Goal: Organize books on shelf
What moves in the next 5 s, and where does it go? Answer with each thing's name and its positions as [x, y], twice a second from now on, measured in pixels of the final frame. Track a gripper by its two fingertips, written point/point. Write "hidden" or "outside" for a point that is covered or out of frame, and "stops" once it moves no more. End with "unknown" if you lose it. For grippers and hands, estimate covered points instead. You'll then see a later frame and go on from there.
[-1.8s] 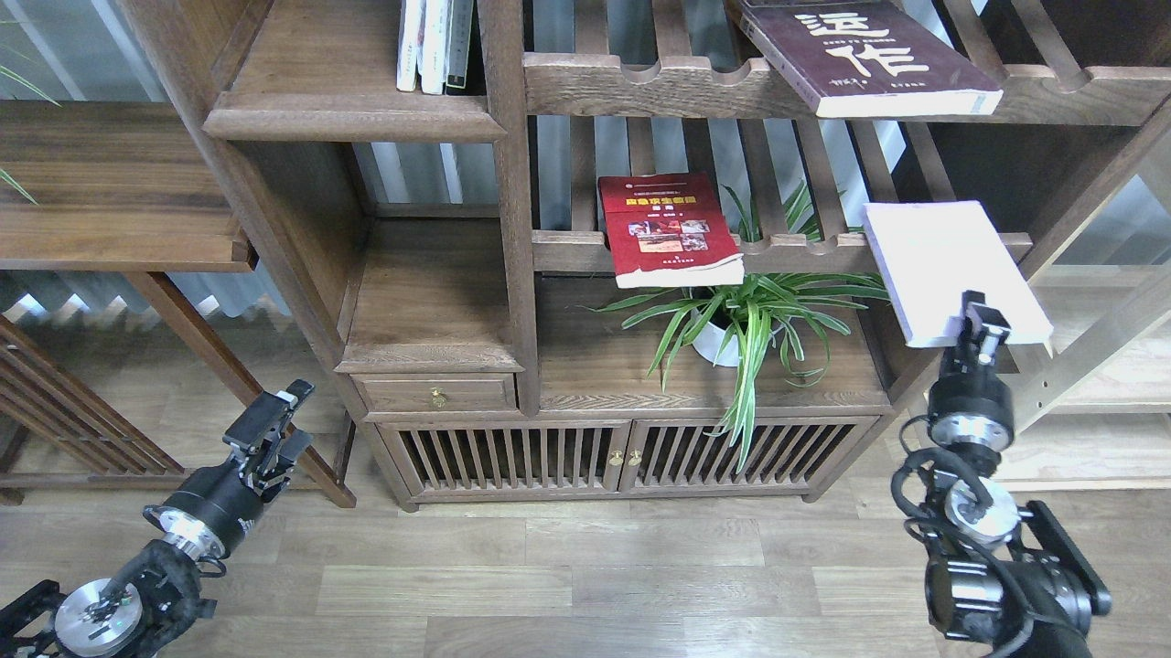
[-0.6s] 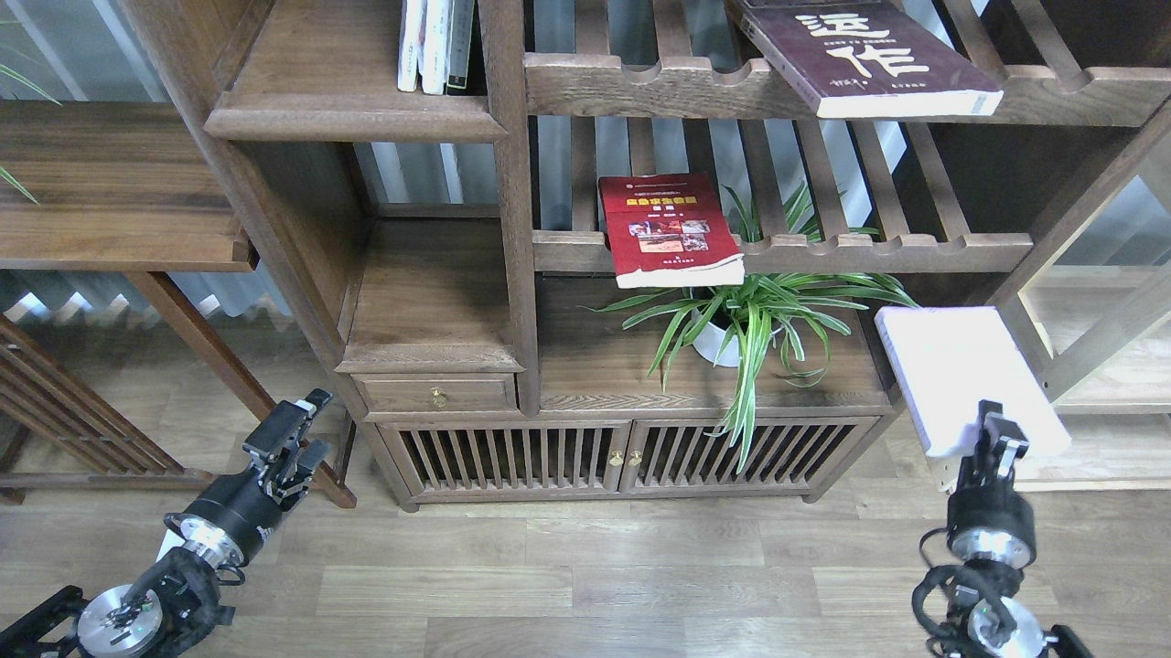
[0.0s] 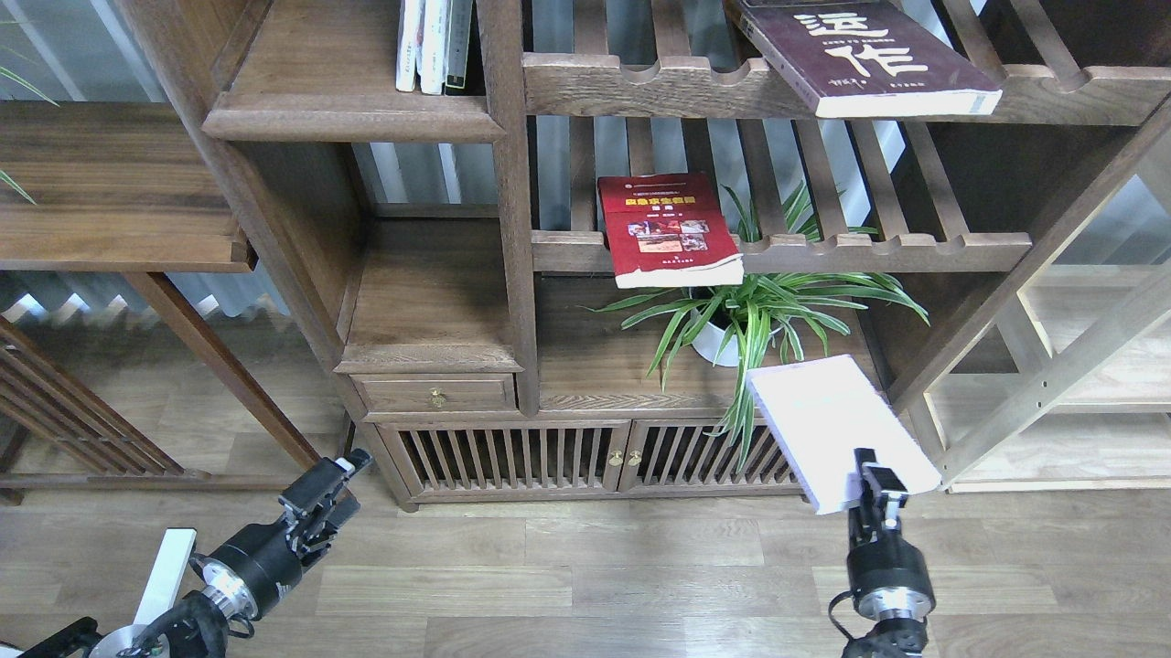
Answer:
white and lavender book: [840, 431] [756, 426] [673, 421] [611, 427] [604, 433] [583, 434] [549, 433] [537, 448] [527, 463] [522, 468] [518, 473]
robot's left gripper: [345, 460]/[400, 507] [380, 479]/[431, 533] [429, 475]/[481, 532] [425, 492]/[474, 553] [419, 488]/[465, 545] [417, 470]/[469, 525] [447, 469]/[501, 519] [474, 459]/[529, 507] [487, 462]/[536, 505] [507, 469]/[539, 498] [518, 485]/[529, 496]
robot's right gripper: [858, 465]/[855, 465] [772, 439]/[769, 440] [690, 436]/[687, 437] [646, 450]/[643, 452] [643, 452]/[640, 453] [625, 455]/[622, 457] [594, 446]/[591, 448] [587, 454]/[584, 456] [578, 470]/[575, 472] [574, 473]/[571, 475] [567, 482]/[564, 485]

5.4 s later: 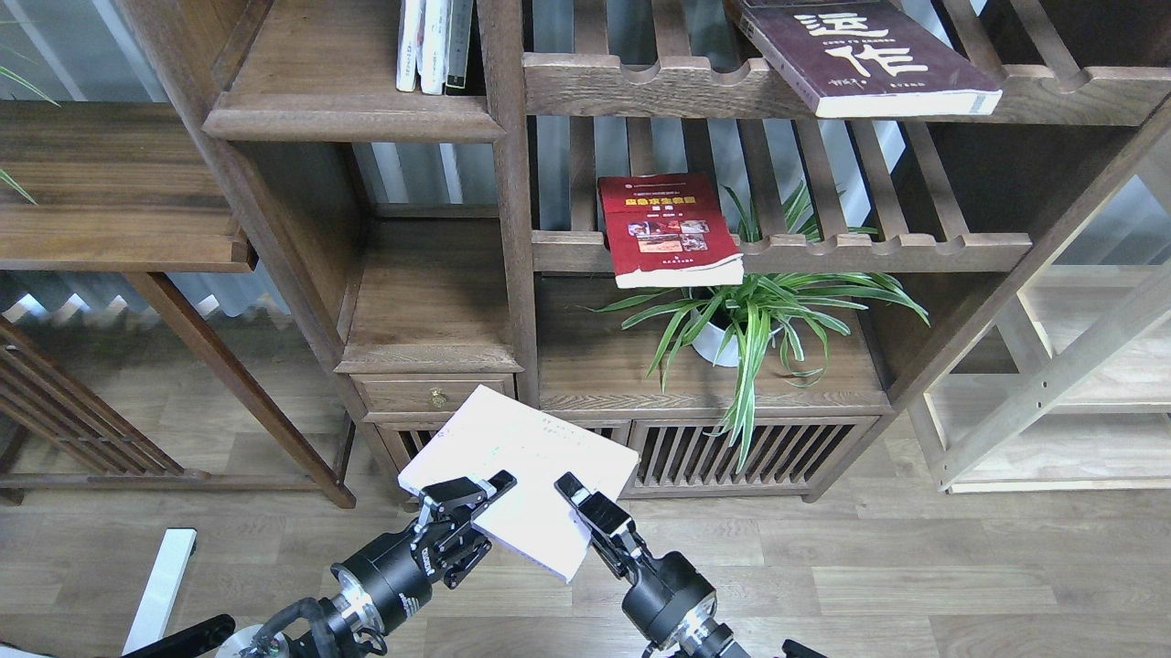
white and lavender book: [518, 479] [515, 482] [513, 487] [509, 491] [504, 495] [492, 496] [470, 491] [446, 479] [407, 453] [377, 393] [392, 383]
robot's left gripper: [517, 485]/[524, 491] [516, 485]/[523, 491] [508, 490]/[514, 495] [507, 496]/[510, 499] [503, 501]/[505, 503] [499, 501]/[501, 502] [469, 494]/[471, 495] [458, 490]/[460, 491] [418, 472]/[419, 473] [371, 399]/[374, 401] [415, 398]/[417, 400]
robot's right gripper: [575, 478]/[556, 494] [582, 479]/[526, 539] [586, 478]/[529, 538] [588, 479]/[532, 539] [587, 480]/[532, 541] [588, 481]/[533, 542] [628, 495]/[577, 551] [662, 461]/[607, 509] [695, 417]/[635, 456] [719, 392]/[656, 425] [724, 390]/[660, 420]

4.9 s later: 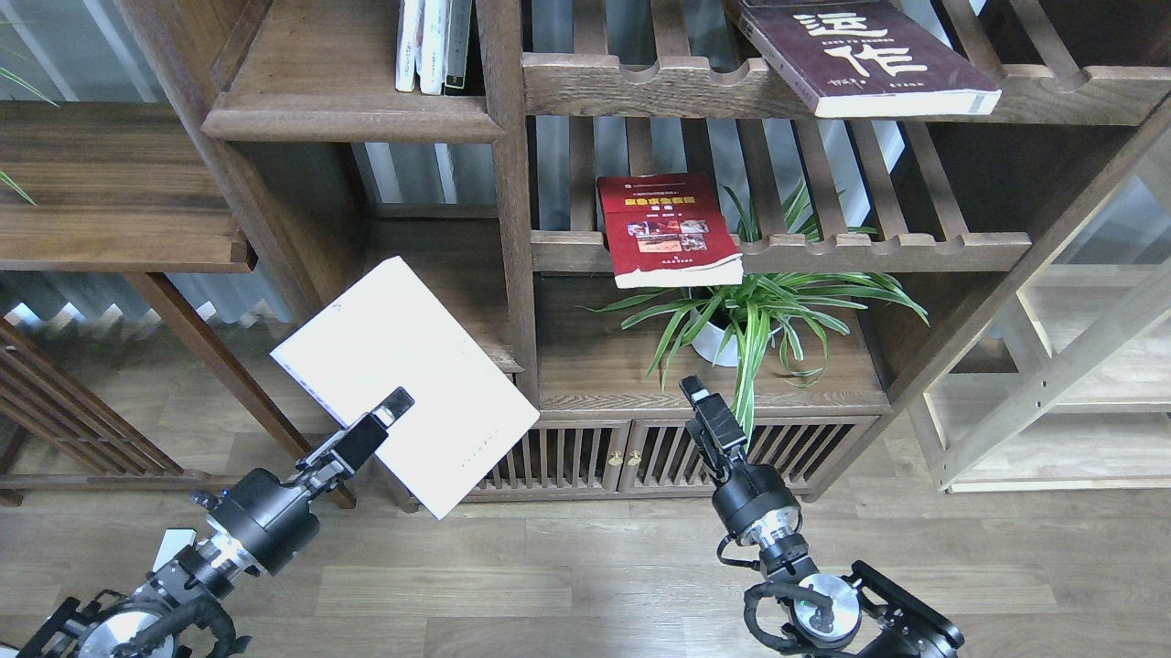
white and lavender book: [404, 386] [337, 373] [274, 342] [203, 276] [173, 241] [126, 154] [111, 111] [116, 71] [121, 69] [89, 56] [102, 31]
robot's left gripper: [410, 397]/[412, 399] [346, 384]/[348, 387] [272, 351]/[273, 354] [218, 294]/[220, 297] [189, 259]/[191, 261] [132, 175]/[134, 178] [114, 127]/[116, 129] [122, 84]/[124, 87] [130, 86]/[134, 90] [85, 72]/[88, 76] [90, 34]/[95, 39]
robot's right gripper: [724, 390]/[660, 420] [724, 389]/[660, 419] [725, 388]/[661, 417] [726, 380]/[661, 410] [727, 374]/[662, 404] [729, 370]/[664, 398] stops

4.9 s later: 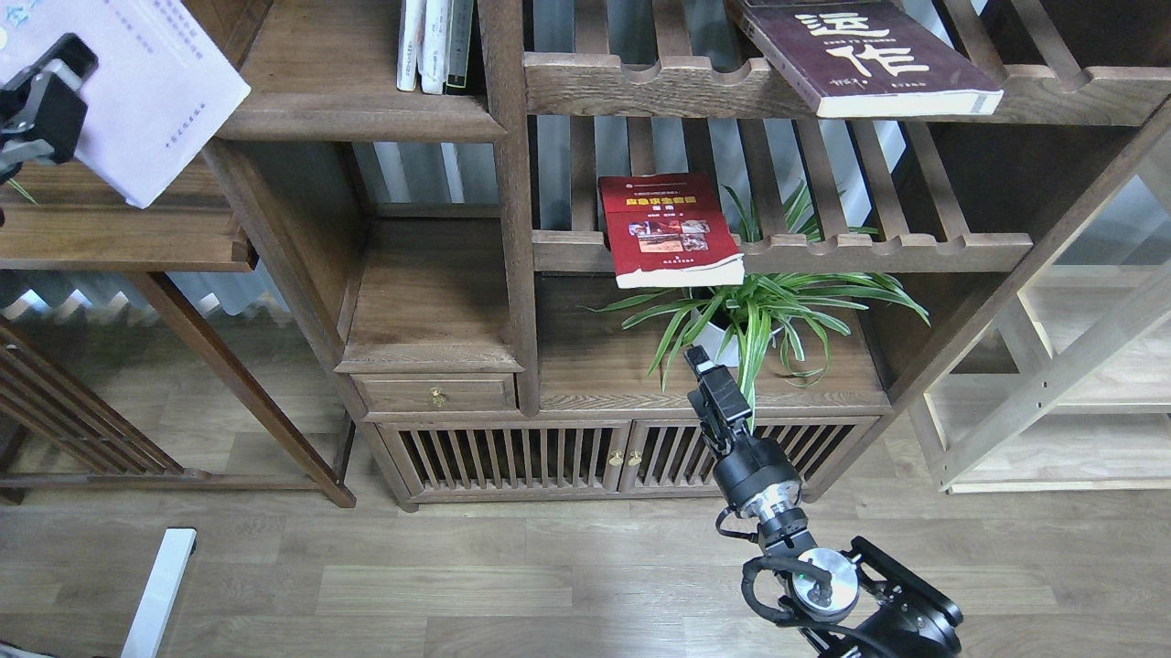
white and lavender book: [88, 35] [166, 14] [215, 10] [261, 5] [296, 5] [322, 4] [322, 4] [340, 9] [350, 15] stops
robot's left gripper: [81, 43]/[86, 48] outside outside outside outside outside outside outside outside outside outside
robot's right gripper: [728, 362]/[662, 390] [740, 358]/[673, 382] [751, 361]/[683, 381] [766, 364]/[698, 381] [783, 364]/[714, 378] [803, 363]/[733, 373] [805, 361]/[735, 371] [806, 361]/[736, 371] [807, 362]/[737, 371] [806, 369]/[737, 378] [814, 376]/[744, 383]

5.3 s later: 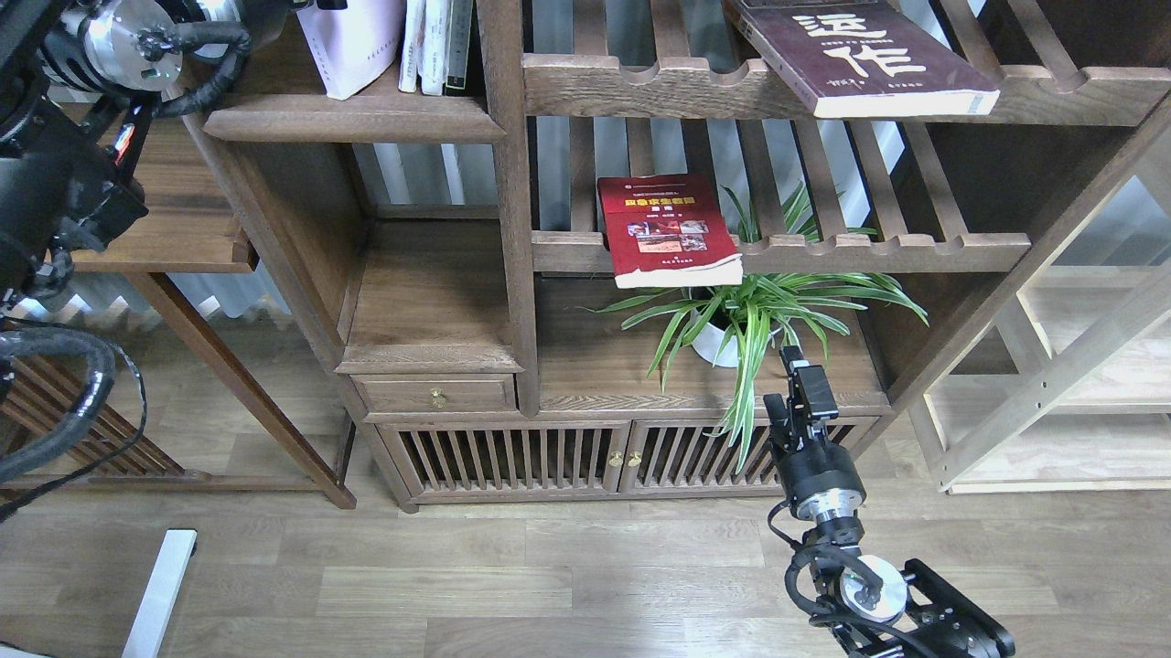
white and lavender book: [349, 16] [355, 16] [359, 17] [365, 17] stops
robot's left gripper: outside [349, 4]/[349, 6] outside/[348, 2] outside/[368, 4] outside/[384, 23] outside/[403, 3] outside outside outside outside/[344, 14] outside
robot's right gripper: [812, 376]/[742, 383] [812, 383]/[742, 390] [812, 387]/[742, 393] [812, 388]/[743, 395] [813, 390]/[743, 397] [810, 397]/[740, 404] [799, 408]/[730, 416] [764, 413]/[696, 425] [754, 429]/[686, 441] [749, 402]/[680, 413] [767, 363]/[696, 370]

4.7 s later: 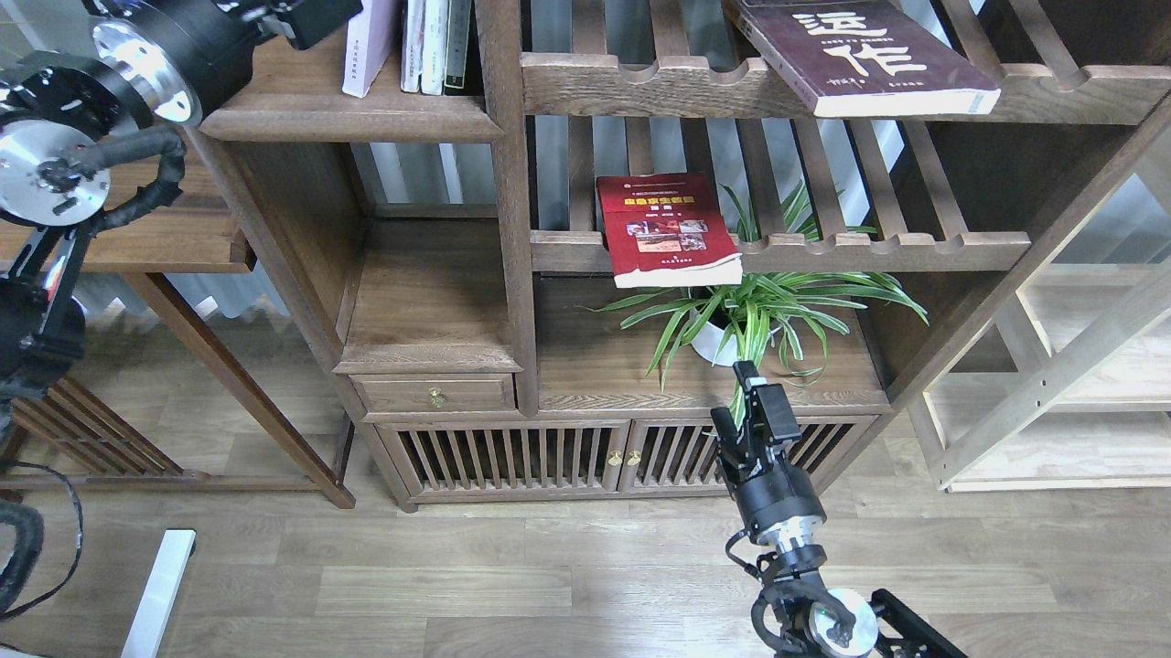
maroon book with large white characters: [862, 48] [862, 48] [862, 48] [862, 48] [862, 48] [862, 48] [862, 48] [862, 48] [866, 46] [880, 40] [899, 40]
robot's left gripper: outside/[342, 13] outside [406, 50]/[459, 152] [412, 86]/[479, 175] [391, 119]/[456, 205] [397, 128]/[459, 212] [391, 126]/[453, 212] [383, 125]/[446, 212] [373, 126]/[438, 213] stops
robot's right gripper: [761, 385]/[691, 394] [775, 343]/[702, 349] [804, 294]/[730, 296] [798, 235]/[720, 238] [956, 188]/[864, 206] [958, 136]/[861, 161] [949, 98]/[850, 125] [920, 91]/[827, 118] [904, 59]/[848, 76] [897, 44]/[892, 45] [939, 92]/[936, 93]

